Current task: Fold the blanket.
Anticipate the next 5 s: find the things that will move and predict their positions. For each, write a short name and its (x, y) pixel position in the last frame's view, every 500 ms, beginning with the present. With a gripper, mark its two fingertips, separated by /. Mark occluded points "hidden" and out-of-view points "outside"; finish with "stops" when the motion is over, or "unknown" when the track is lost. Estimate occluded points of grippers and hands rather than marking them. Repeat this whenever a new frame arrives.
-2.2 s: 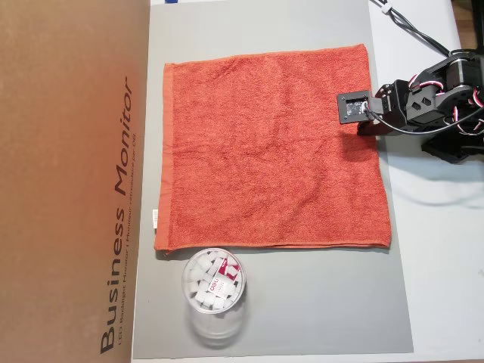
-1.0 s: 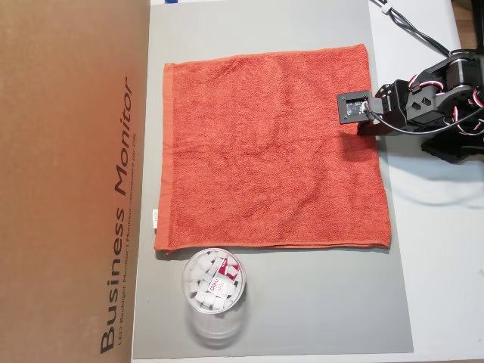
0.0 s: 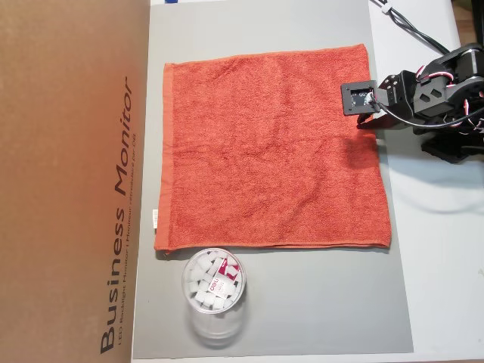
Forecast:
gripper: (357, 125)/(357, 125) (357, 117)/(357, 117) (373, 107)/(373, 107) (383, 105)/(383, 104) (406, 146)/(406, 146) (419, 167)/(419, 167) (432, 186)/(402, 173) (422, 211)/(392, 199) (418, 236)/(389, 228) (413, 240)/(385, 232) (404, 247)/(376, 239)

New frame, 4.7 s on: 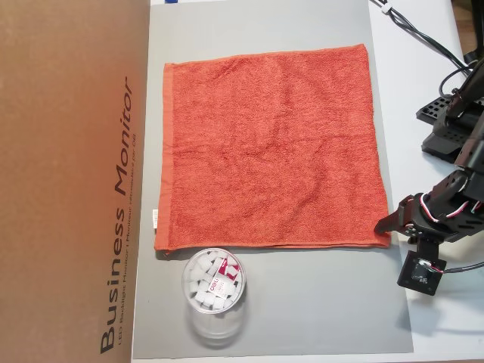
orange towel: (274, 150) (274, 150) (274, 150) (274, 150) (277, 153) (279, 156) (281, 158) (280, 156) (279, 154) (273, 146) (266, 138)
gripper: (408, 244)/(379, 236) (396, 245)/(369, 235) (395, 235)/(368, 226) (391, 239)/(364, 230) (388, 241)/(384, 240) (383, 237)/(382, 237) (379, 242)/(379, 241) (378, 224)/(377, 224) (385, 202)/(384, 201) (380, 179)/(379, 178) (372, 144)/(371, 143)

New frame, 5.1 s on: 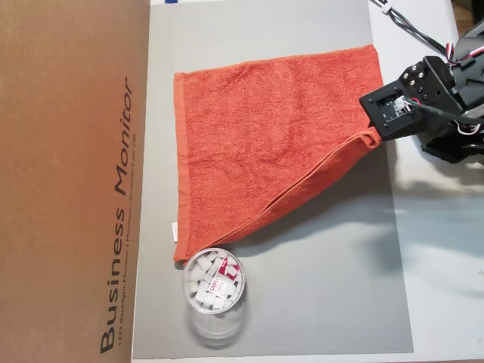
orange towel: (265, 137) (262, 135) (260, 134) (257, 133) (253, 131) (250, 128) (249, 122) (245, 118) (240, 114) (235, 111) (231, 109)
gripper: (369, 138)/(368, 137) (355, 132)/(355, 131) (328, 121)/(328, 121) (306, 99)/(306, 98) (284, 87)/(283, 86) (246, 82)/(246, 81) (230, 50)/(230, 49) (212, 42)/(212, 41) (200, 35)/(200, 35) stops

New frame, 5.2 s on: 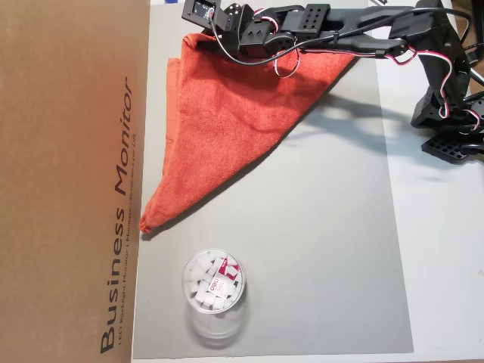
gripper: (195, 39)/(195, 38) (192, 48)/(192, 47) (186, 62)/(186, 61) (185, 64)/(190, 41) (182, 66)/(186, 41) (186, 51)/(191, 25) (214, 17)/outside (247, 1)/outside outside outside (316, 7)/(333, 18)

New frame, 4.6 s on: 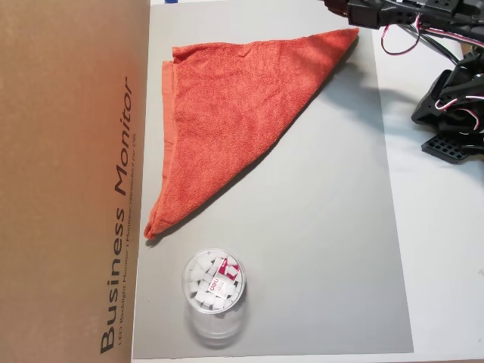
orange towel: (231, 113) (231, 113) (231, 113) (231, 113) (231, 113) (231, 113) (232, 112) (237, 108) (244, 101) (250, 93) (251, 89)
gripper: outside (325, 16)/(344, 26) (349, 28)/(369, 39) (342, 30)/(360, 41) (337, 34)/(354, 45) (331, 38)/(343, 44) (333, 42)/(335, 43) (346, 33)/(346, 33) (346, 12)/(347, 12) outside outside

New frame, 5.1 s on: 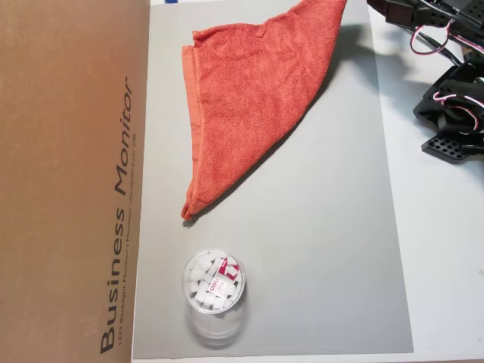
orange towel: (251, 88) (247, 87) (242, 88) (239, 93) (234, 100) (231, 115) (228, 126) (228, 127) stops
gripper: outside outside outside (284, 19)/(285, 19) (242, 29)/(242, 29) (222, 85)/(222, 85) (211, 134)/(212, 134) (206, 157)/(206, 156) (203, 174)/(204, 173) (204, 183)/(204, 182) (204, 189)/(205, 189)

